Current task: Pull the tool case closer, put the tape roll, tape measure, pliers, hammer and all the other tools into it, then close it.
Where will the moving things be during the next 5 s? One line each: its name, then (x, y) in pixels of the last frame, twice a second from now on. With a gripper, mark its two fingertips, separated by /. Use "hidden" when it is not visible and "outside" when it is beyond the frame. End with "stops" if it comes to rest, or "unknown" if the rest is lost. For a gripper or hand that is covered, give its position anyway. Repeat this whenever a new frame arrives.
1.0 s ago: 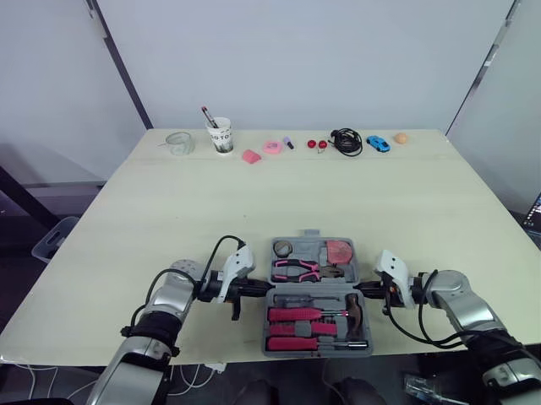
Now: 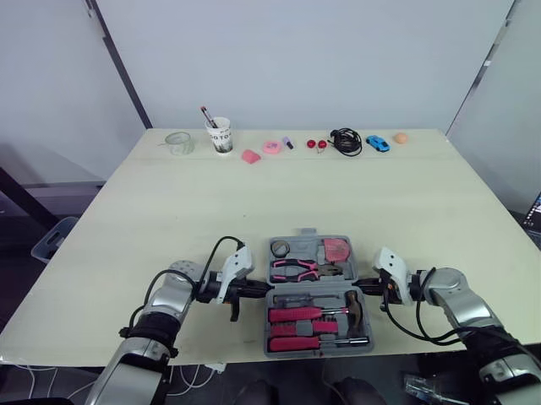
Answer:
grey tool case: (316, 297) (316, 297) (316, 297) (316, 297) (316, 297) (316, 297) (314, 295) (312, 295) (314, 301) (317, 312) (320, 320)
left gripper: (275, 287)/(272, 289) (275, 287)/(272, 289) (260, 284)/(259, 287) (298, 311)/(295, 315) (303, 320)/(300, 323) (306, 328)/(303, 331) (305, 328)/(302, 331) (300, 330)/(297, 333) (273, 318)/(275, 327) (232, 296)/(244, 316) (200, 279)/(219, 306)
right gripper: (352, 283)/(354, 286) (361, 284)/(363, 287) (386, 257)/(381, 266) (363, 234)/(351, 247) (346, 241)/(343, 249) (330, 251)/(336, 252) (326, 245)/(333, 246) (331, 244)/(339, 238) (356, 251)/(357, 250) (391, 259)/(381, 274) (418, 266)/(401, 293)

